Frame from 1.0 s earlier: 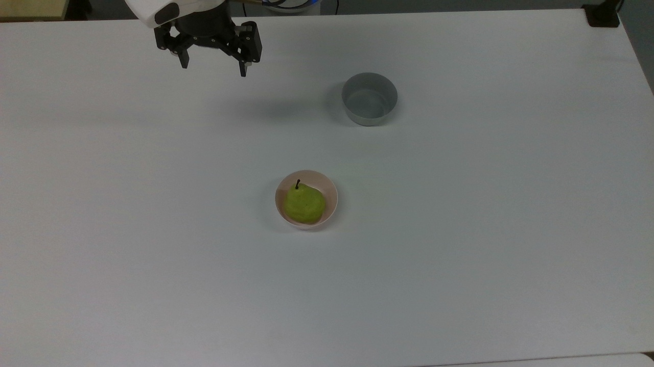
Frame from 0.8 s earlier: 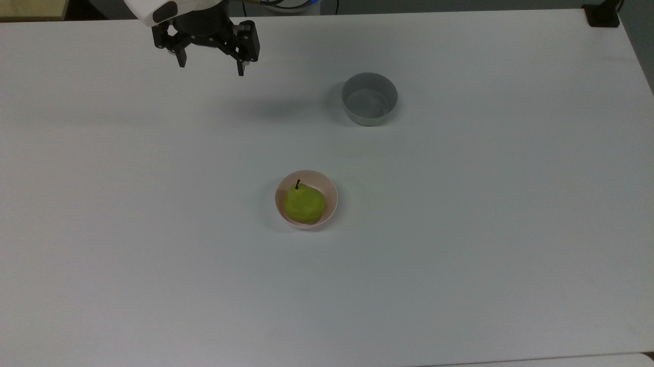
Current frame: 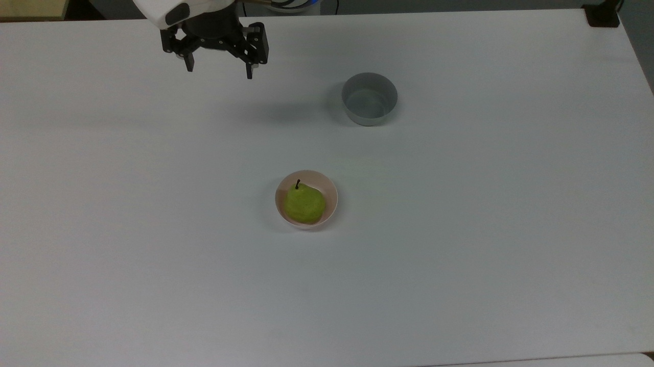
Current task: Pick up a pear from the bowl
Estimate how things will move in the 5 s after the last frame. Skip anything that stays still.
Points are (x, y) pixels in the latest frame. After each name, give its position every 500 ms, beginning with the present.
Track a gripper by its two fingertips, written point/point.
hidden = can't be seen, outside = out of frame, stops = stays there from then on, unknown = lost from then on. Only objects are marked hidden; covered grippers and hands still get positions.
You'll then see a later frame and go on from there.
green pear: (305, 203) (305, 203) (305, 203) (305, 203) (306, 202) (306, 200) (281, 167) (233, 104) (218, 99) (225, 130) (226, 140)
gripper: (195, 70)/(248, 76) (201, 90)/(254, 95) (234, 124)/(286, 125) (270, 175)/(319, 173) (289, 203)/(334, 200) (290, 207)/(329, 205) (277, 181)/(321, 181) (210, 107)/(256, 106) (198, 105)/(240, 103) (206, 138)/(245, 136) (208, 149)/(246, 146)

